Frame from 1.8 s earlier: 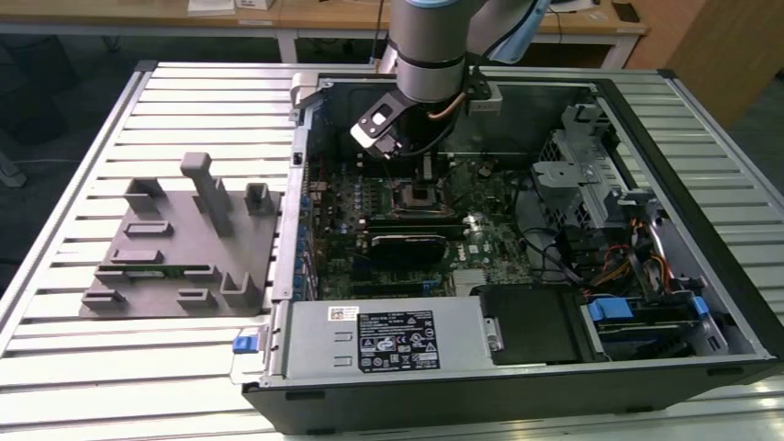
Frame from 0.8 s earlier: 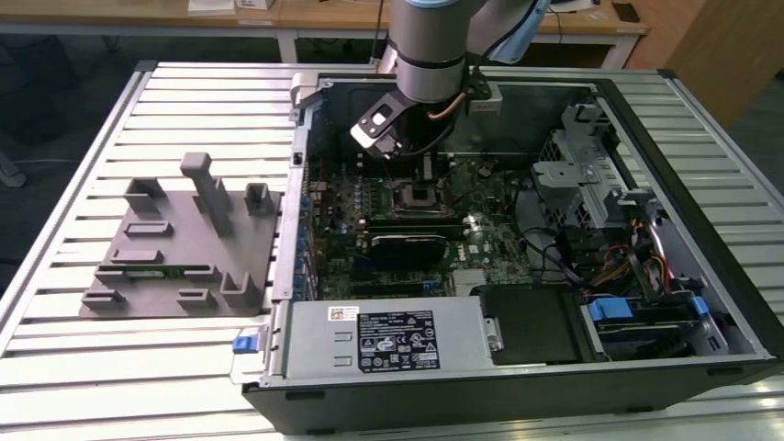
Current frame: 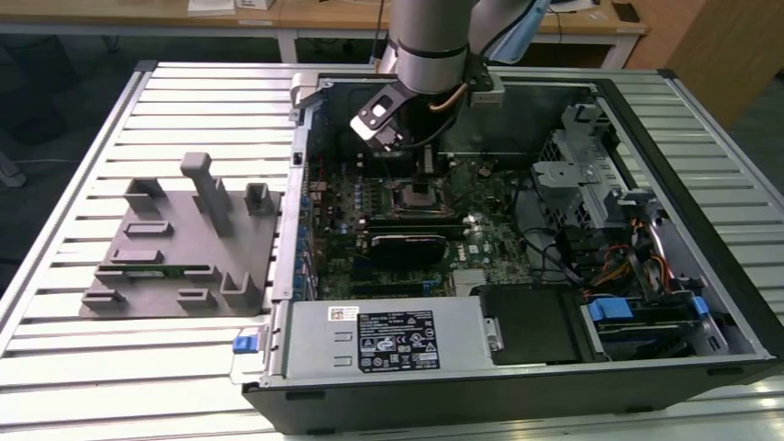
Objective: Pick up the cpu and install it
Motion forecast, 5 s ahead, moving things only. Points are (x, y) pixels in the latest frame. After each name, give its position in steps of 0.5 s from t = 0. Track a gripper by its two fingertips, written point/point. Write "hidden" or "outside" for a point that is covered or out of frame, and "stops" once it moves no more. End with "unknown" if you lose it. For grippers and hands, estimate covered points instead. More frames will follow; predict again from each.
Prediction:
gripper: (420, 192)/(420, 192) (421, 185)/(421, 184) (423, 176)/(423, 175) (424, 169)/(424, 168) (424, 168)/(424, 168) (424, 168)/(424, 168) (424, 168)/(424, 168) (424, 166)/(424, 166) stops

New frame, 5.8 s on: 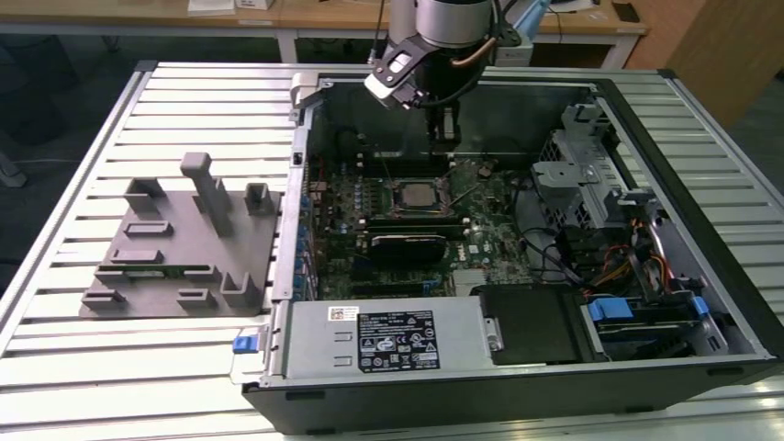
gripper: (435, 164)/(435, 164) (439, 164)/(439, 164) (442, 164)/(442, 164) (445, 164)/(445, 164) (449, 164)/(449, 164) (454, 164)/(454, 164) (458, 164)/(458, 164) (464, 164)/(464, 164) (473, 164)/(473, 163) (481, 164)/(481, 163) (483, 164)/(483, 163)

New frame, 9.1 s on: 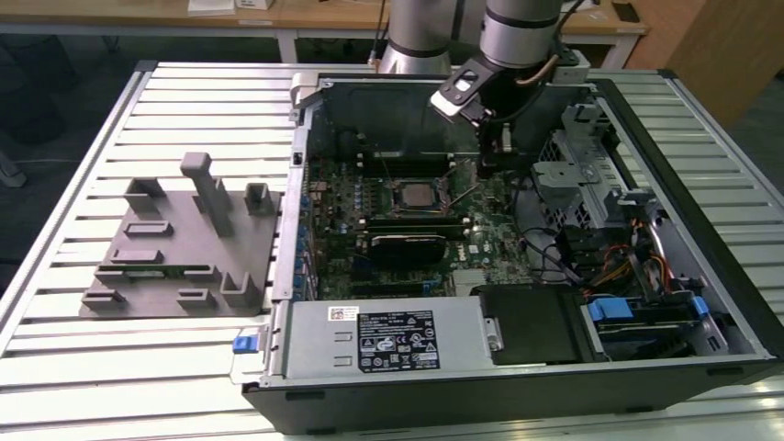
thin metal socket lever: (462, 197) (462, 197) (461, 197) (461, 196) (461, 196) (458, 195) (454, 193) (451, 192) (448, 190) (445, 190) (442, 190)
gripper: (484, 174)/(484, 174) (483, 177)/(483, 176) (483, 177)/(483, 177) (483, 177)/(483, 177) (480, 177)/(480, 177) (476, 178)/(476, 177) (472, 178)/(472, 177) (467, 178)/(467, 177) (459, 178)/(459, 178) (451, 178)/(451, 178) (444, 179)/(444, 178)

